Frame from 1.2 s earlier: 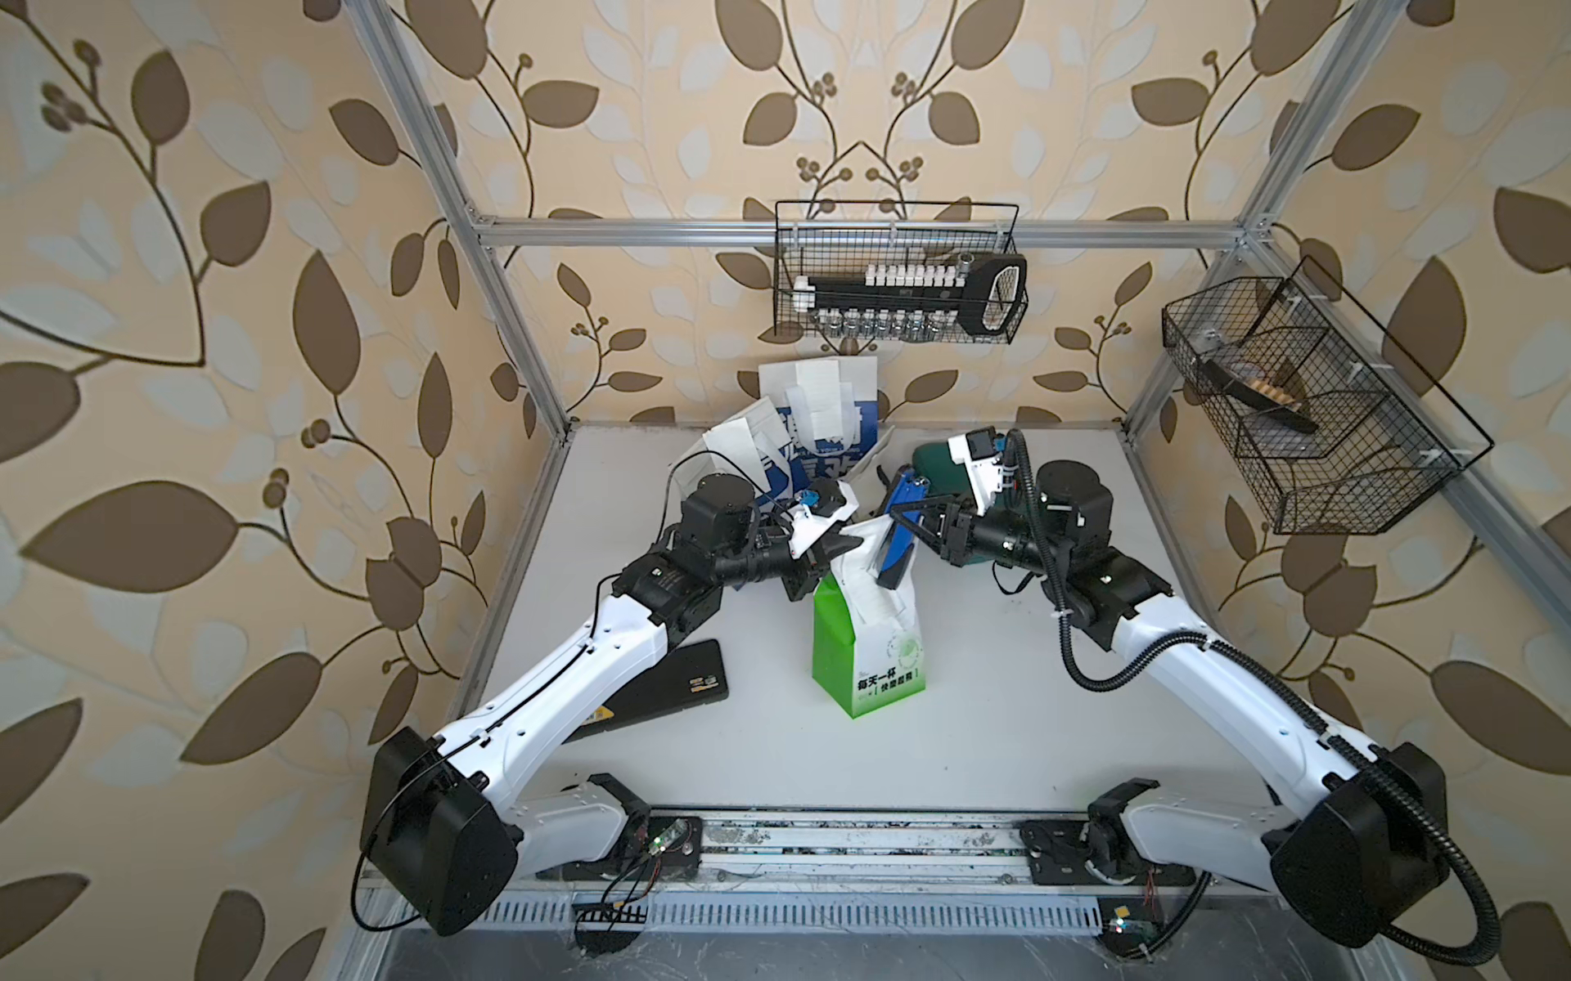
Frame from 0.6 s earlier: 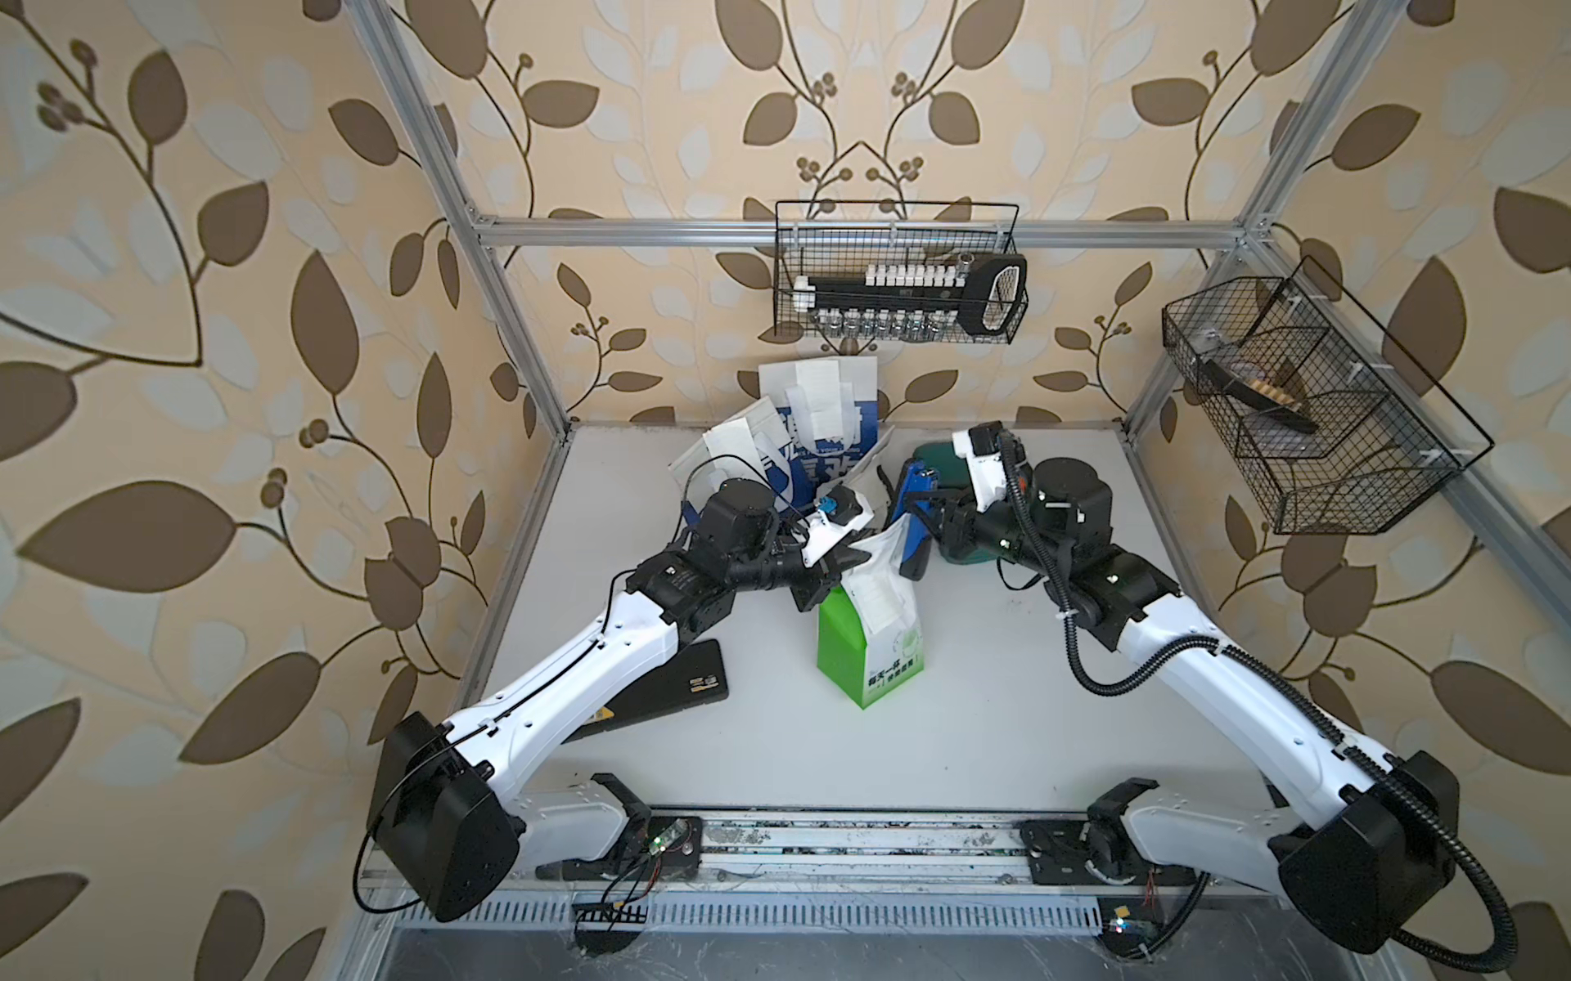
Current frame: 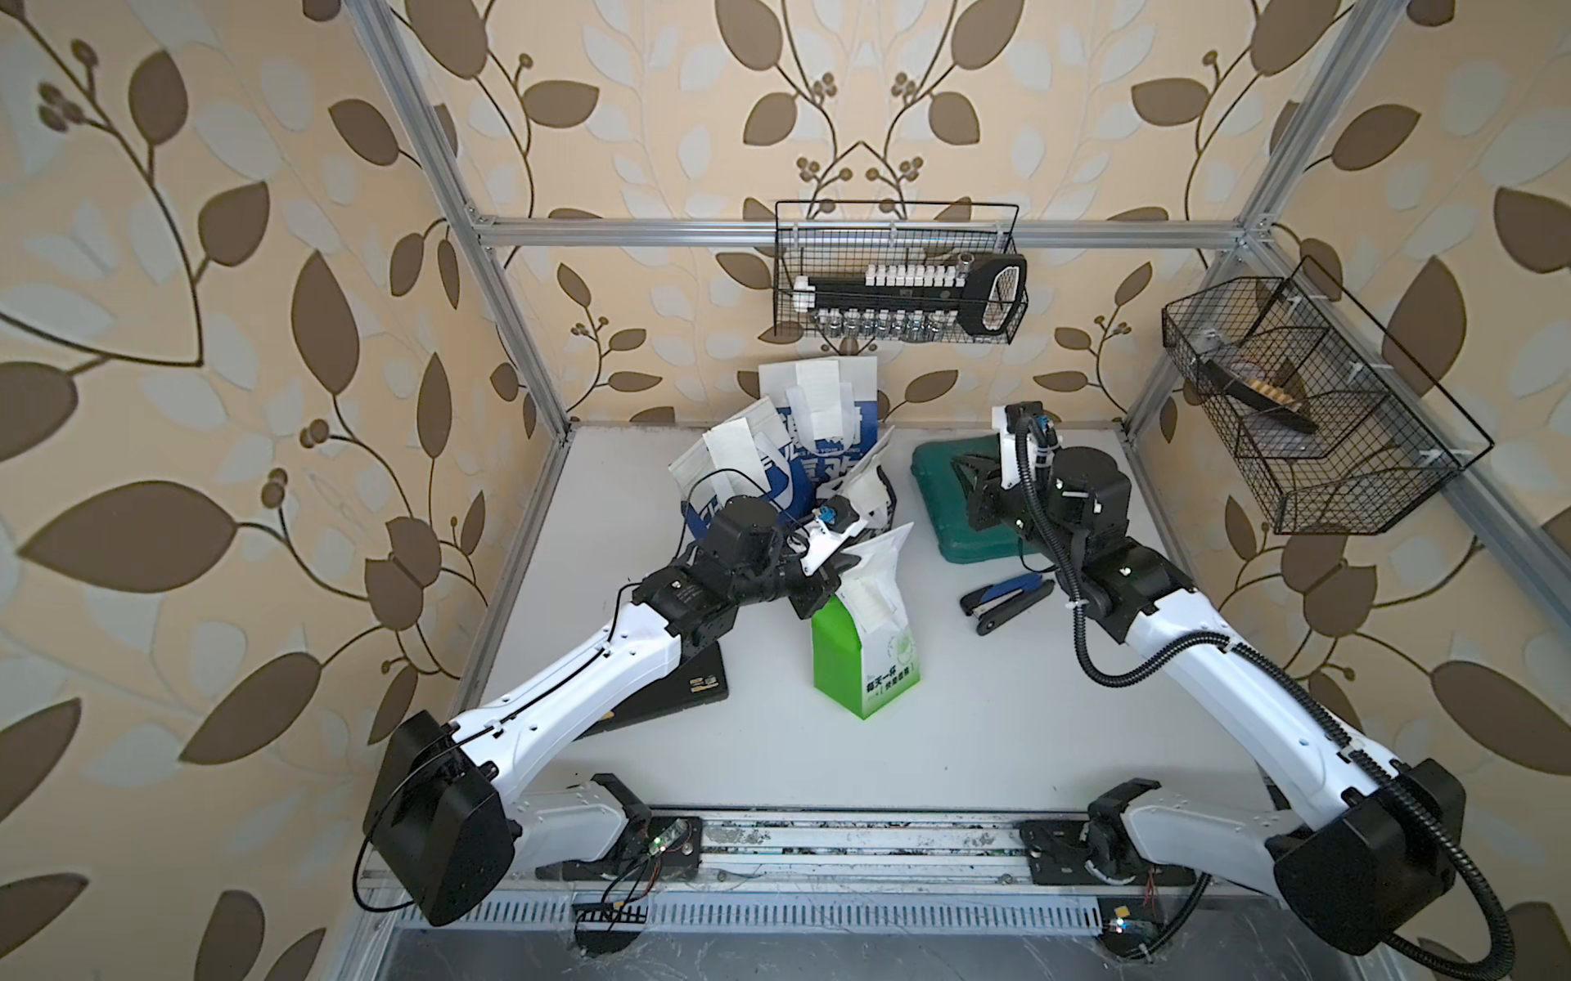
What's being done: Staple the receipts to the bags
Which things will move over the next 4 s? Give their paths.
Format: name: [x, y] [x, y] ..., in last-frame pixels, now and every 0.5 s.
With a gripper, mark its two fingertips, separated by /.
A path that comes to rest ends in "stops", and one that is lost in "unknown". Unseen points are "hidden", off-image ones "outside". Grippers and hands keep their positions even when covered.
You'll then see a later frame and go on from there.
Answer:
green and white paper bag: [867, 630] [820, 584] [788, 567] stops
robot's left gripper: [853, 555]/[854, 558] [825, 536]/[829, 542] [781, 507]/[838, 551] [612, 539]/[690, 529] [564, 602]/[631, 579] [602, 591]/[663, 576] [617, 585]/[676, 575] stops
robot's right gripper: [954, 459]/[964, 457] [1009, 557]/[1030, 562] [1037, 556]/[1100, 584] [1023, 571]/[1087, 577] [1026, 560]/[1087, 564] stops

